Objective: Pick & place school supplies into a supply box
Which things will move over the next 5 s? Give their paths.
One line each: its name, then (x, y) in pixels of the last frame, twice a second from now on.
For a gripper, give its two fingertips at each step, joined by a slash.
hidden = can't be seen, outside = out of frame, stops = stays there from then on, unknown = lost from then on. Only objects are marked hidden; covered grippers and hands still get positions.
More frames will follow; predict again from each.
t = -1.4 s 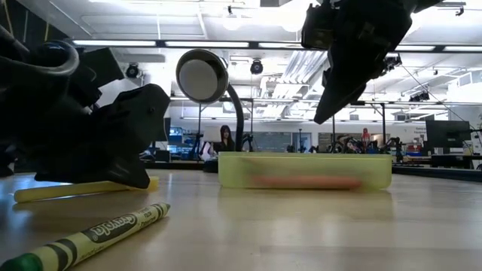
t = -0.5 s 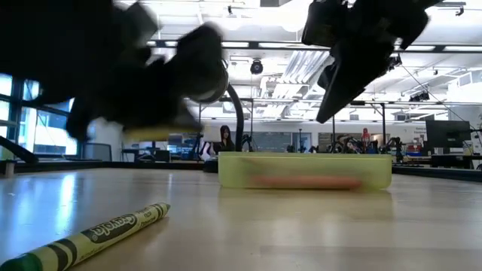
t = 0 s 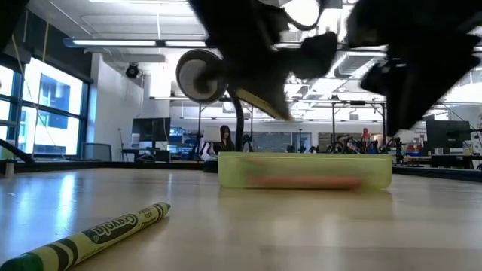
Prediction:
yellow marker: (261, 105) (276, 130) (291, 156) (300, 171) stops
robot's left gripper: (278, 113)/(282, 113) (322, 142)/(327, 141) (320, 159)/(334, 157) (303, 129)/(320, 124) (222, 40)/(236, 31) (138, 79)/(145, 75) (125, 136)/(164, 123) (16, 88)/(52, 76) outside outside outside
robot's right gripper: (397, 129)/(385, 133) outside outside outside outside outside outside/(455, 97) outside outside outside (82, 13)/(13, 30)

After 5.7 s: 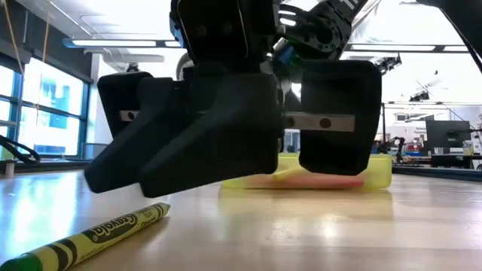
green Crayola crayon: (86, 241) (77, 238) (73, 237) (77, 121) (127, 70) (205, 82) (283, 93) (305, 128) (314, 167) (316, 175) (316, 175)
robot's left gripper: outside outside outside outside outside outside outside outside (195, 44)/(229, 25) (212, 67)/(227, 68) (220, 57)/(225, 58)
robot's right gripper: (134, 179)/(100, 173) (146, 233)/(110, 222) outside (97, 193)/(95, 193) (176, 9)/(175, 10) (268, 39)/(267, 40) (285, 80)/(285, 80) (291, 122)/(290, 122) (289, 123)/(287, 123) (292, 109)/(293, 110) (314, 121)/(314, 121)

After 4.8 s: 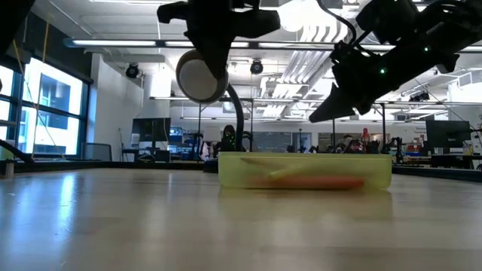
yellow marker: (297, 171) (297, 171) (297, 171) (297, 171) (297, 171) (297, 171) (292, 170) (289, 170) (285, 171) (281, 173) (277, 174)
translucent yellow-green supply box: (305, 171) (305, 171) (305, 171) (305, 171) (305, 171) (305, 171) (300, 170) (298, 170) (298, 165) (299, 154) (300, 142)
robot's left gripper: (220, 77)/(221, 78) (207, 27)/(208, 27) (136, 93)/(138, 93) (196, 134)/(196, 134) (206, 161)/(206, 161) (215, 164)/(217, 163) (224, 174)/(226, 173) (226, 168)/(229, 167) (224, 154)/(226, 154) (224, 122)/(224, 122) (223, 116)/(223, 115)
robot's right gripper: (309, 119)/(309, 119) (319, 111)/(319, 111) (339, 117)/(339, 117) (344, 143)/(344, 143) (344, 158)/(344, 158) (343, 168)/(343, 168) (325, 174)/(325, 174) (323, 165)/(323, 165) (324, 154)/(324, 154) (328, 138)/(328, 138) (342, 111)/(342, 111)

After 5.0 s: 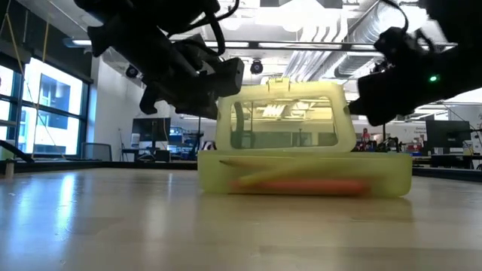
yellow marker: (277, 174) (277, 175) (296, 176) (316, 177) (329, 178) (331, 178) (330, 178) (328, 178) (326, 178) (321, 179) (314, 179)
green Crayola crayon: (309, 178) (313, 180) (334, 181) (356, 182) (369, 183) (372, 183) (371, 183) (370, 183) (368, 184) (365, 184) (361, 184)
translucent yellow-green supply box: (300, 142) (304, 135) (321, 135) (338, 134) (350, 134) (352, 135) (352, 133) (352, 130) (352, 126) (354, 144) (357, 166)
robot's left gripper: (223, 116)/(223, 115) (221, 103)/(222, 103) (226, 102)/(226, 102) (228, 101)/(229, 101) (236, 91)/(236, 91) (236, 90)/(237, 90) (236, 90)/(236, 90) (237, 51)/(237, 51) (269, 14)/(270, 13) (299, 55)/(300, 53) (296, 99)/(297, 98)
robot's right gripper: (342, 111)/(342, 111) (357, 97)/(357, 97) (380, 102)/(380, 102) (395, 71)/(395, 71) (360, 39)/(360, 39) (336, 80)/(336, 80) (333, 86)/(333, 86) (340, 81)/(340, 81) (354, 67)/(354, 67) (391, 89)/(391, 89) (411, 133)/(411, 133)

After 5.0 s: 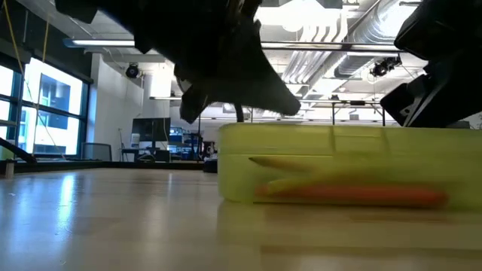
yellow marker: (314, 179) (309, 179) (304, 179) (300, 179) stops
green Crayola crayon: (361, 184) (357, 184) (354, 184) stops
robot's left gripper: (296, 99)/(297, 98) (293, 131)/(293, 131) (306, 65)/(308, 62) (234, 11)/(235, 7) (178, 17)/(178, 13) (157, 20)/(155, 15) (167, 33)/(166, 29) (161, 72)/(161, 69) (138, 45)/(137, 41) (139, 54)/(137, 50) (131, 74)/(128, 70)
robot's right gripper: (411, 133)/(411, 133) (407, 142)/(407, 142) (402, 97)/(402, 97) outside outside outside outside (378, 64)/(378, 64) stops

